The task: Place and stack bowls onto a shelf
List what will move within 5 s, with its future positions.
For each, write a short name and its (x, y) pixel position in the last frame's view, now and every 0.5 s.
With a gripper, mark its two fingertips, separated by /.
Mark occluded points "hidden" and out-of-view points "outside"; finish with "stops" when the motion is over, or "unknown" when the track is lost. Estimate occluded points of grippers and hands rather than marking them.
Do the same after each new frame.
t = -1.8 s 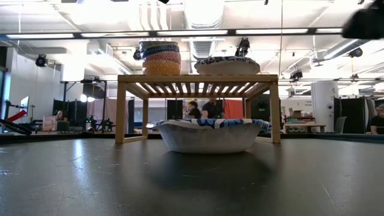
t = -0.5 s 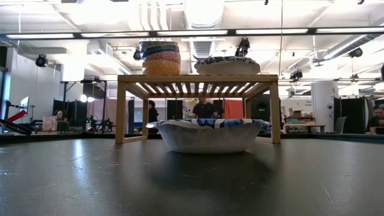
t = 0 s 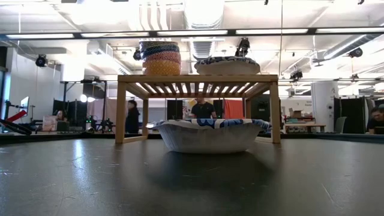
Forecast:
blue patterned paper bowl: hidden (354, 2) (250, 17) (227, 43) (228, 56) (230, 59) (231, 62) stops
left gripper: outside (159, 4)/(163, 2) (155, 8)/(163, 3) (153, 9)/(161, 5) (151, 11)/(160, 6) (151, 11)/(159, 7) (152, 17)/(161, 12) (152, 51)/(163, 48) (149, 85)/(162, 85) (147, 102)/(161, 104) (145, 117)/(161, 120)
right gripper: outside outside (265, 21)/(267, 24) (243, 42)/(245, 45) (243, 53)/(245, 55) (240, 52)/(246, 55) (239, 41)/(247, 45) (246, 27)/(251, 34) (251, 20)/(255, 27) (252, 16)/(257, 25) (254, 13)/(258, 22)

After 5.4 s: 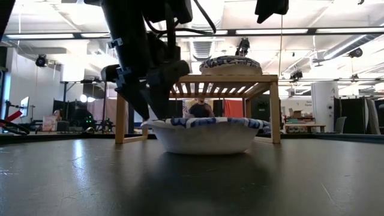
blue patterned paper bowl: (206, 136) (206, 136) (208, 136) (205, 131) (219, 85) (233, 66) (246, 48) (258, 34) (259, 33) (255, 33) (232, 15)
left gripper: (147, 121)/(164, 122) (155, 125)/(175, 126) (161, 145)/(174, 137) (163, 129)/(171, 126) (193, 70)/(197, 71) (205, 55)/(209, 57) (216, 41)/(221, 42) (227, 29)/(231, 31) (230, 20)/(239, 22) outside outside
right gripper: (255, 14)/(259, 23) (256, 14)/(259, 23) (256, 15)/(259, 23) (254, 17)/(258, 26) (264, 26)/(268, 35) (261, 24)/(264, 31) (258, 21)/(261, 27) (256, 19)/(258, 23) (257, 22)/(259, 24) (254, 23)/(256, 25) (241, 9)/(243, 11)

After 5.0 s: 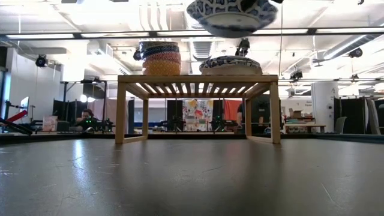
blue patterned paper bowl: (232, 15) (231, 31) (229, 56) (226, 54) (226, 55) (228, 58) stops
left gripper: outside outside outside outside outside outside outside (119, 10)/(130, 7) (136, 17)/(142, 6) (138, 21)/(144, 9) (141, 23)/(146, 10)
right gripper: (241, 9)/(243, 11) (245, 24)/(247, 26) (241, 50)/(243, 52) (241, 44)/(243, 47) (240, 45)/(245, 48) (238, 48)/(247, 50) (245, 34)/(253, 38) (257, 9)/(261, 17) (278, 15)/(279, 24) (288, 36)/(289, 45) (286, 51)/(287, 60)

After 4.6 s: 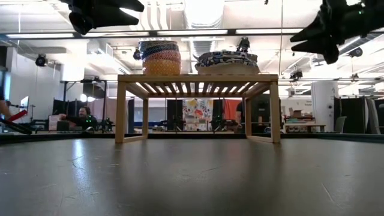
left gripper: (139, 22)/(144, 9) (141, 23)/(147, 10) (143, 28)/(149, 15) (145, 73)/(152, 68) (127, 65)/(131, 57) (122, 58)/(125, 52) (116, 51)/(119, 46) (113, 45)/(115, 42) (101, 46)/(103, 44) (96, 51)/(98, 49) (93, 57)/(95, 55)
right gripper: (290, 40)/(291, 49) (285, 54)/(287, 62) (285, 70)/(287, 77) stops

